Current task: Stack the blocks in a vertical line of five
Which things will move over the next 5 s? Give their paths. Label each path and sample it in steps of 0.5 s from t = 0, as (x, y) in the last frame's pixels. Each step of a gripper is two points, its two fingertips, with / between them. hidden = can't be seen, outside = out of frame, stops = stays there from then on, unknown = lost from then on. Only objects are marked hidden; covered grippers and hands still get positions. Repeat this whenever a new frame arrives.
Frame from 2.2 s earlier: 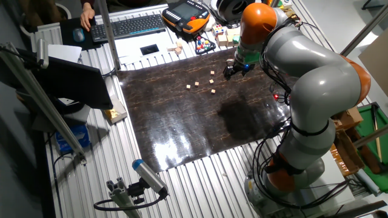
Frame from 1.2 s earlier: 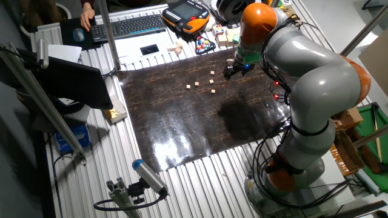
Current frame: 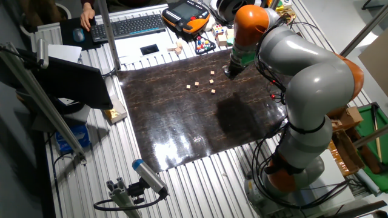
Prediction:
robot gripper: (231, 80)/(234, 71) (227, 83)/(230, 74) (222, 85)/(226, 76) (221, 86)/(223, 78) (218, 87)/(222, 79) (216, 88)/(221, 80) (213, 88)/(221, 82) (210, 88)/(221, 84) (209, 89)/(222, 87) stops

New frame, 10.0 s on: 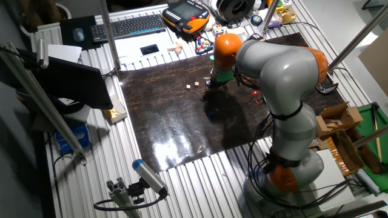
robot gripper: (212, 90)/(215, 87) (211, 88)/(213, 86) (210, 88)/(213, 85) (210, 87)/(213, 85) (210, 86)/(213, 84) (209, 84)/(212, 82) stops

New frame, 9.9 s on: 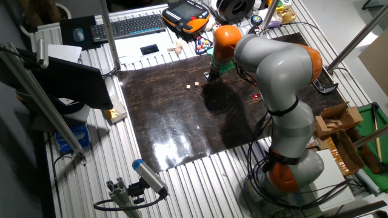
robot gripper: (210, 82)/(213, 79) (210, 82)/(213, 79) (210, 82)/(213, 79) (210, 82)/(213, 79) (210, 83)/(214, 79) (209, 84)/(215, 78) (208, 83)/(215, 77) (206, 82)/(214, 76) (202, 81)/(211, 75) stops

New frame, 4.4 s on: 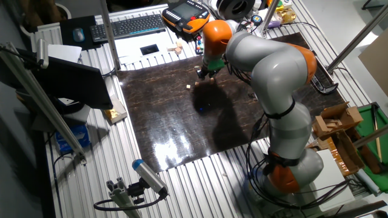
robot gripper: (201, 80)/(211, 74) (201, 79)/(212, 74) (201, 77)/(213, 74) (201, 76)/(213, 74) (202, 76)/(214, 74) (203, 74)/(216, 72) (206, 73)/(218, 71) (207, 74)/(219, 72) (207, 74)/(218, 72) (210, 74)/(215, 72) (210, 73)/(214, 72)

